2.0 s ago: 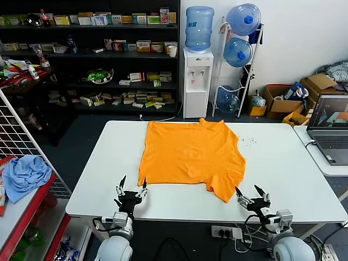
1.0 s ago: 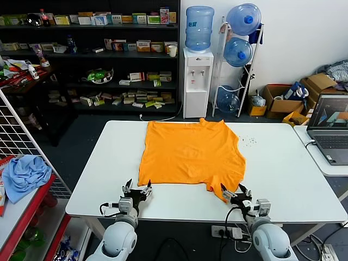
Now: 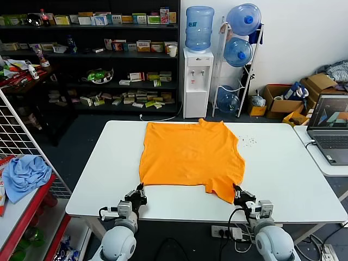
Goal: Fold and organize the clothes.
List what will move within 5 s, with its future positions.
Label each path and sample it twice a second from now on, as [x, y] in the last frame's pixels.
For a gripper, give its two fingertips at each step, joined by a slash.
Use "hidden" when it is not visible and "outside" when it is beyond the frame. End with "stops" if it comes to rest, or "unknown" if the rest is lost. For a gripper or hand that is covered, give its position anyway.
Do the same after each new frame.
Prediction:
orange T-shirt: [192, 157] [195, 167] [195, 164] [195, 160] [195, 158] [195, 158] [195, 159] [195, 159] [195, 163] [196, 174] [195, 180]
robot's left gripper: [141, 183]/[143, 183] [136, 187]/[137, 187] [137, 186]/[139, 186] [140, 174]/[142, 174] [145, 163]/[147, 164] [136, 170]/[149, 173] [131, 174]/[149, 176] [139, 179]/[147, 180] [140, 185]/[142, 185] [136, 199]/[137, 199] [132, 201]/[140, 203]
robot's right gripper: [237, 185]/[235, 185] [247, 195]/[245, 195] [246, 186]/[245, 186] [246, 167]/[244, 167] [242, 161]/[238, 162] [253, 170]/[238, 173] [254, 178]/[237, 182] [251, 182]/[245, 183] [255, 185]/[253, 186] [259, 201]/[257, 202] [262, 194]/[252, 196]

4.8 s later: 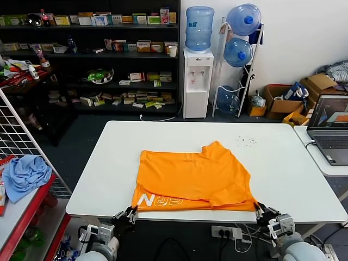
orange T-shirt: [195, 180] [195, 180] [195, 180] [195, 180] [195, 180] [192, 179] [191, 179] [190, 181] [190, 185] [190, 189] [190, 191]
robot's left gripper: [134, 205]/[138, 206] [130, 189]/[146, 193] [136, 161]/[154, 165] [137, 147]/[154, 149] [136, 150]/[152, 152] [141, 155]/[146, 155] [142, 155]/[143, 155] [137, 158]/[138, 158] [136, 180]/[137, 180] [131, 182]/[142, 183] [127, 190]/[146, 190]
robot's right gripper: [260, 202]/[255, 203] [264, 177]/[246, 181] [255, 154]/[237, 156] [244, 147]/[228, 148] [234, 150]/[223, 151] [228, 152]/[226, 152] [231, 147]/[229, 147] [240, 161]/[238, 161] [244, 184]/[242, 184] [249, 187]/[239, 189] [254, 187]/[233, 191]

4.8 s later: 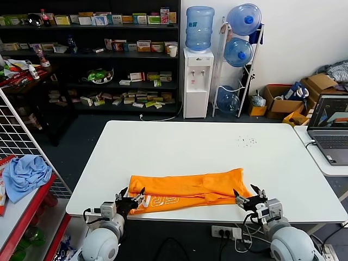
orange T-shirt: [190, 191] [189, 191] [185, 190] [167, 187] [147, 182] [161, 182] [168, 183] [172, 184] stops
robot's left gripper: [128, 187]/[145, 188] [129, 192]/[143, 191] [135, 191]/[137, 190] [117, 182]/[118, 182] [96, 168]/[97, 168] [134, 169]/[135, 169] [172, 173]/[173, 173] [187, 170]/[196, 169] [164, 169]/[182, 167] [137, 172]/[154, 174] [138, 179]/[154, 181]
robot's right gripper: [253, 186]/[235, 190] [254, 187]/[233, 192] [253, 188]/[232, 192] [253, 186]/[231, 190] [254, 180]/[232, 184] [259, 181]/[236, 184] [259, 182]/[236, 184] [257, 183]/[234, 185] [254, 181]/[232, 184] [253, 182]/[231, 186] [256, 184]/[234, 187]

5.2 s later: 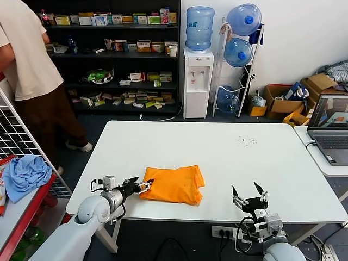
orange T-shirt: [173, 185] [160, 182] [146, 179] [127, 174] [84, 165] [62, 160] [75, 163] [105, 165] [136, 167] [164, 166] [172, 169]
robot's left gripper: [138, 180]/[154, 182] [146, 184]/[154, 185] [144, 181]/[146, 181] [107, 171]/[108, 172] [61, 158]/[62, 159] [37, 144]/[39, 145] [69, 151]/[71, 151] [109, 161]/[111, 161] [152, 163]/[153, 163] [182, 161]/[184, 160] [186, 156]/[198, 154]
robot's right gripper: [256, 184]/[234, 187] [256, 182]/[234, 186] [254, 181]/[232, 185] [246, 178]/[225, 182] [242, 175]/[221, 179] [239, 176]/[218, 180] [240, 179]/[218, 183] [243, 180]/[222, 184] [250, 183]/[229, 187] [256, 181]/[234, 185] [256, 178]/[235, 183]

